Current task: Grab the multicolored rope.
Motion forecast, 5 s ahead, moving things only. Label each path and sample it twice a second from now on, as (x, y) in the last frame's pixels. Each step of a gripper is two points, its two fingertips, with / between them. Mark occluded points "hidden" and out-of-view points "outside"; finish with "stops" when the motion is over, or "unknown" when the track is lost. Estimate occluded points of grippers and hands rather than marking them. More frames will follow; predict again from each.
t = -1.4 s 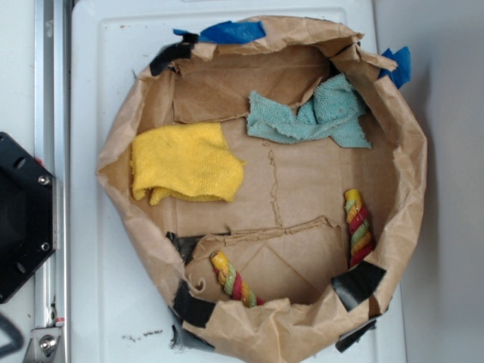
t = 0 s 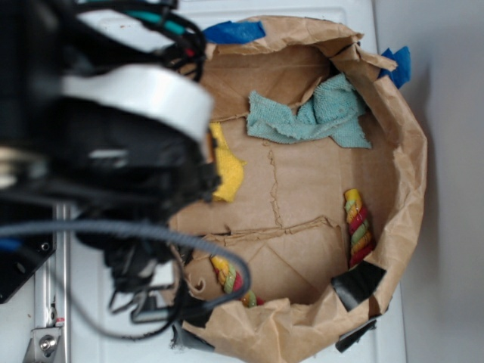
brown paper bag: (266, 188) (266, 188) (266, 188) (266, 187) (267, 187) (266, 187) (266, 188) (269, 188) (276, 188) stops
black robot gripper: (170, 125)/(170, 193) (190, 117)/(189, 181) (212, 113)/(210, 178) (311, 119)/(301, 179) (318, 147)/(295, 203) (318, 149)/(294, 204) (314, 150)/(291, 204) (243, 184)/(225, 237) (224, 195)/(210, 249) (228, 205)/(220, 260) (242, 219)/(231, 271)

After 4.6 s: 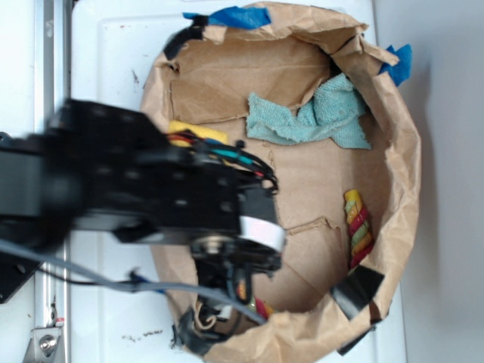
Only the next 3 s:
multicolored rope: (301, 276) (302, 276) (301, 278) (301, 277) (301, 277) (312, 264) (322, 230)
brown paper bag: (278, 186) (276, 186) (275, 185) (273, 186) (272, 187) (270, 188) (266, 188)
black robot gripper: (231, 208)/(224, 263) (240, 223)/(230, 274) (233, 242)/(225, 287) (238, 257)/(229, 287) (237, 266)/(228, 280) (273, 231)/(265, 245) (300, 163)/(293, 178)

